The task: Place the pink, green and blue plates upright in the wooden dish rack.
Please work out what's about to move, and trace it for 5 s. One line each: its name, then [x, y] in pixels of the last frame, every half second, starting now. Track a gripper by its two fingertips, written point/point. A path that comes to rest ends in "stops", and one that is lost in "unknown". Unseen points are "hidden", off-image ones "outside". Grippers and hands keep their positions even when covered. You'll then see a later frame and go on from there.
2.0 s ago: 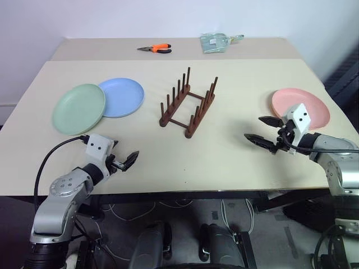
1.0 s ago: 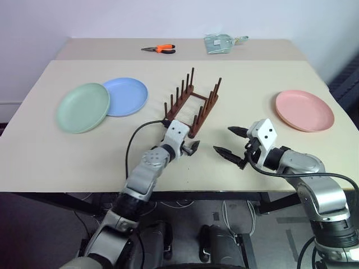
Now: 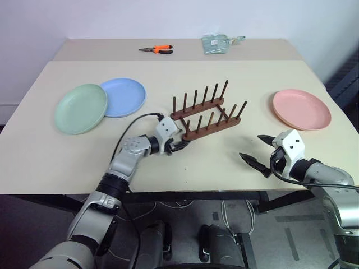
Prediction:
wooden dish rack: [206, 113] [203, 109] [203, 104] [203, 103] [203, 103] [203, 103] [203, 103] [203, 103] [203, 103] [206, 103] [206, 103]
pink plate: [302, 109] [297, 107] [296, 107] [290, 97] [275, 73] [260, 48] [243, 52] [238, 68] [234, 80] [238, 81] [237, 81]
green plate: [81, 109] [76, 111] [76, 111] [74, 112] [75, 112] [75, 112] [74, 112] [74, 112] [76, 111] [79, 109] [90, 96]
left gripper: [181, 130]/[191, 141] [168, 123]/[180, 135] [166, 121]/[178, 127] [167, 126]/[177, 132] [172, 133]/[179, 137] [178, 139]/[182, 143] [182, 143]/[185, 146] [173, 134]/[185, 142] [146, 110]/[168, 115] [93, 115]/[98, 122] [80, 115]/[82, 119]
right gripper: [239, 153]/[257, 136] [235, 143]/[249, 130] [233, 129]/[241, 123] [253, 109]/[257, 108] [256, 76]/[260, 75] [260, 44]/[263, 43] [250, 40]/[252, 39] [247, 38]/[255, 37] [256, 28]/[273, 24] [211, 85]/[228, 60] [200, 106]/[217, 79]

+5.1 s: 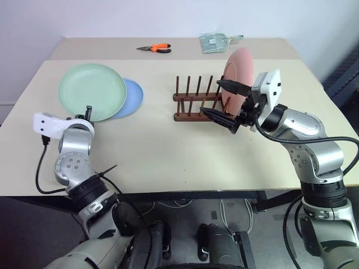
green plate: [93, 92] [171, 58] [173, 67] [213, 37] [207, 55] [205, 75] [214, 86] [219, 89] [221, 89] stops
left gripper: [79, 115]/[81, 118] [140, 77]/[142, 82] [145, 72]/[148, 77] [117, 108]/[133, 109] [145, 127]/[157, 131] [145, 127]/[162, 132] [99, 112]/[109, 117] [92, 112]/[98, 117] [96, 111]/[101, 116] [99, 111]/[103, 115] [101, 111]/[105, 115]
right gripper: [200, 108]/[216, 82] [172, 119]/[176, 86] [177, 105]/[175, 99] [206, 44]/[210, 43] [205, 51]/[208, 49] [197, 54]/[200, 52] [195, 58]/[215, 38] [183, 71]/[206, 39] [202, 93]/[216, 73] [223, 114]/[226, 109] [224, 118]/[225, 115]

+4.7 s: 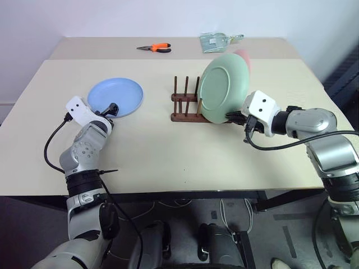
wooden dish rack: [203, 103] [203, 103] [203, 103] [200, 103] [197, 103] [195, 103] [195, 103] [195, 103] [196, 103] stops
pink plate: [235, 83] [235, 83] [234, 82] [231, 82] [227, 82] [224, 81] [226, 81] [226, 81] [228, 81] stops
green plate: [223, 89] [222, 87] [220, 83] [217, 83] [213, 83] [210, 83] [211, 82] [211, 82] [213, 82] [216, 82] [210, 82]
blue plate: [116, 98] [116, 98] [121, 91] [141, 77] [152, 65] [160, 52] [175, 48] [175, 67] [176, 81] stops
left gripper: [99, 111]/[103, 115] [102, 111]/[105, 115] [104, 107]/[107, 110] [117, 95]/[120, 99] [103, 79]/[107, 83] [90, 89]/[100, 92] [124, 127]/[141, 130] [133, 130]/[149, 134] [136, 131]/[151, 136] [141, 134]/[156, 141] [153, 140]/[167, 149]
right gripper: [225, 117]/[226, 114] [223, 119]/[224, 117] [215, 119]/[217, 115] [185, 109]/[183, 102] [164, 101]/[160, 94] [163, 75]/[162, 71] [169, 44]/[172, 42] [169, 49]/[172, 47] [173, 51]/[181, 43] [216, 81]/[219, 76] [214, 89]/[217, 84]

